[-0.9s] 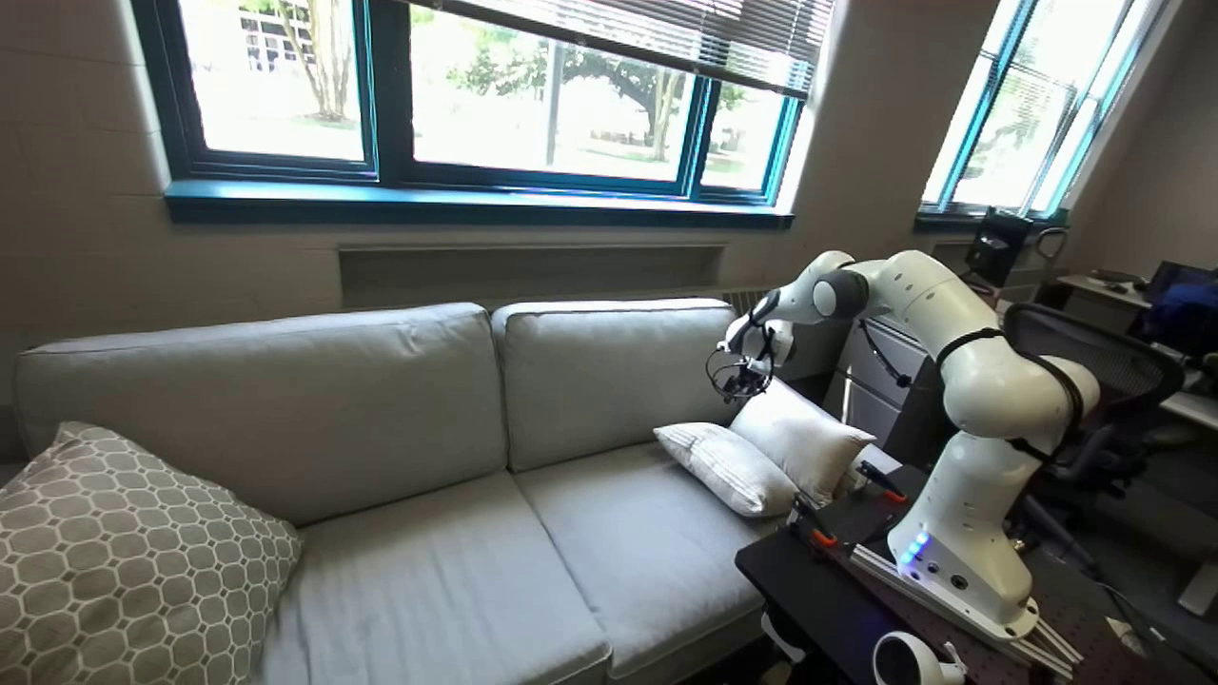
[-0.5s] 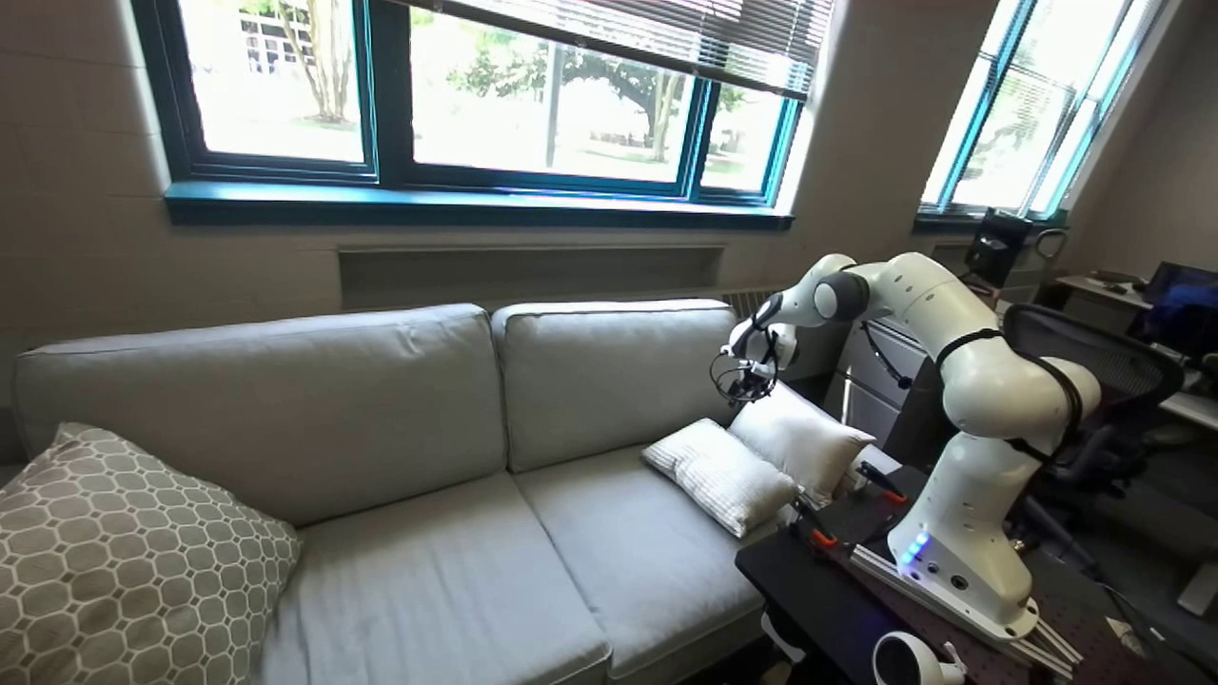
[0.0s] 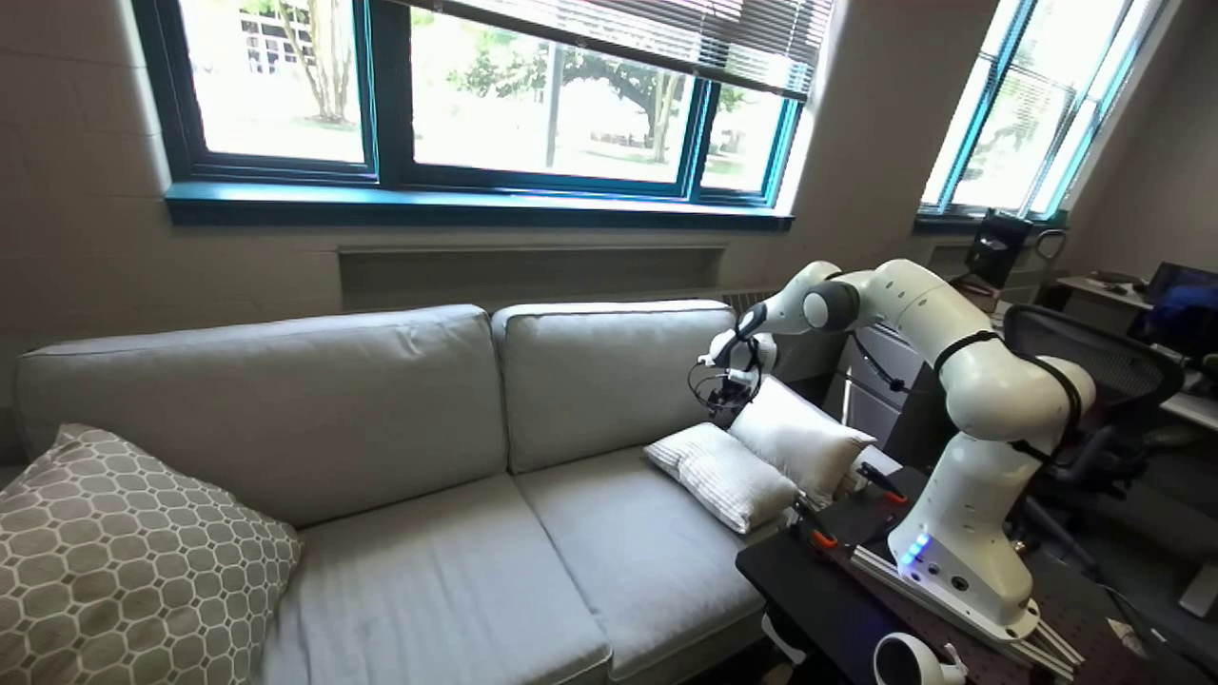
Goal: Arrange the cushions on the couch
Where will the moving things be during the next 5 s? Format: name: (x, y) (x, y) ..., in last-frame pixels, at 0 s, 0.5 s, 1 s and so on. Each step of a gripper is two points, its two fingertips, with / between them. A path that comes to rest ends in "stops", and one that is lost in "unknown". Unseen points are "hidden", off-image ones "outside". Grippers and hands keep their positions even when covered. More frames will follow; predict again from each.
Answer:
small white ribbed cushion: (723, 476) (723, 476) (723, 476) (724, 476) (731, 476) (751, 471) (770, 466) (753, 465) (699, 468) (677, 468) (704, 464)
gripper: (714, 417)/(734, 412) (680, 428)/(701, 423) (674, 445)/(694, 436) (674, 448)/(696, 442) (701, 465)/(727, 459) (742, 464)/(765, 458) (786, 449)/(794, 447) (762, 452)/(764, 452) (680, 442)/(681, 441) (642, 431)/(643, 431) (671, 438)/(672, 438)

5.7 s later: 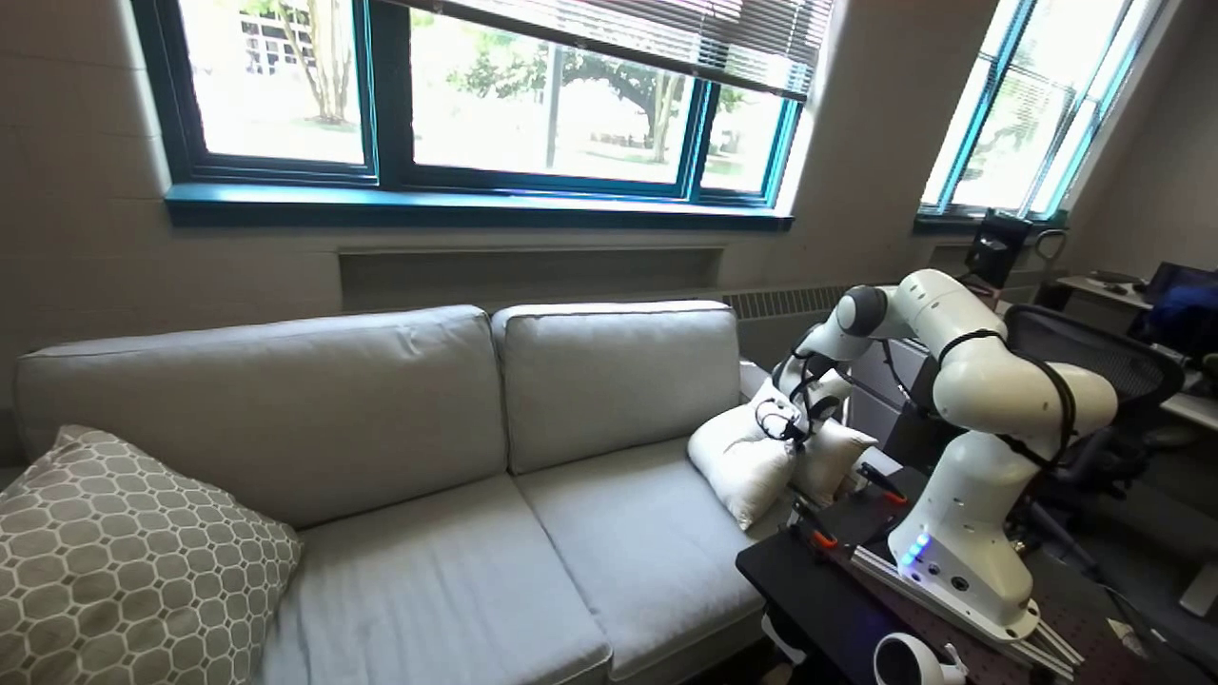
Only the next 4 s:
small white ribbed cushion: (744, 459) (744, 458) (744, 457) (761, 455) (780, 455) stops
gripper: (772, 460)/(773, 460) (776, 455)/(777, 455) (778, 444)/(780, 444) (789, 431)/(790, 431) (809, 433)/(810, 433) (811, 429)/(828, 431) (796, 421)/(825, 423) (779, 400)/(808, 401) (734, 389)/(760, 387)

